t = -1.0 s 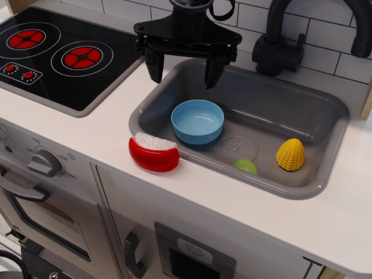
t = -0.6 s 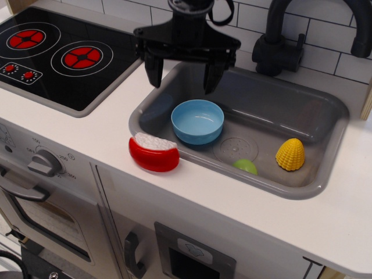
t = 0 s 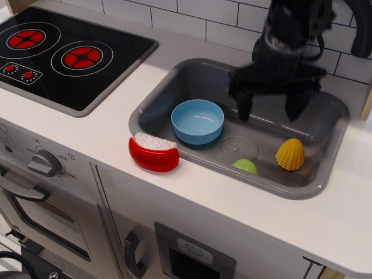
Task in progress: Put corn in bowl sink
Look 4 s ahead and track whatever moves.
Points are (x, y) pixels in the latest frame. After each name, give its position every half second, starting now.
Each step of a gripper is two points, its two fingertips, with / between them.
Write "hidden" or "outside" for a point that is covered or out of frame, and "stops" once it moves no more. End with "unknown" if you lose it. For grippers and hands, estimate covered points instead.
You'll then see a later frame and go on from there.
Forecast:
yellow toy corn: (290, 155) (290, 155) (290, 155) (289, 155) (287, 158) (242, 104) (199, 84) (199, 105) (199, 127)
black robot gripper: (244, 121)/(292, 120) (269, 141)/(312, 134) (275, 156)/(313, 146) (279, 160)/(308, 152) (278, 161)/(305, 154) (231, 108)/(259, 99) (188, 90)/(214, 81) (180, 94)/(212, 85) (173, 98)/(209, 88)

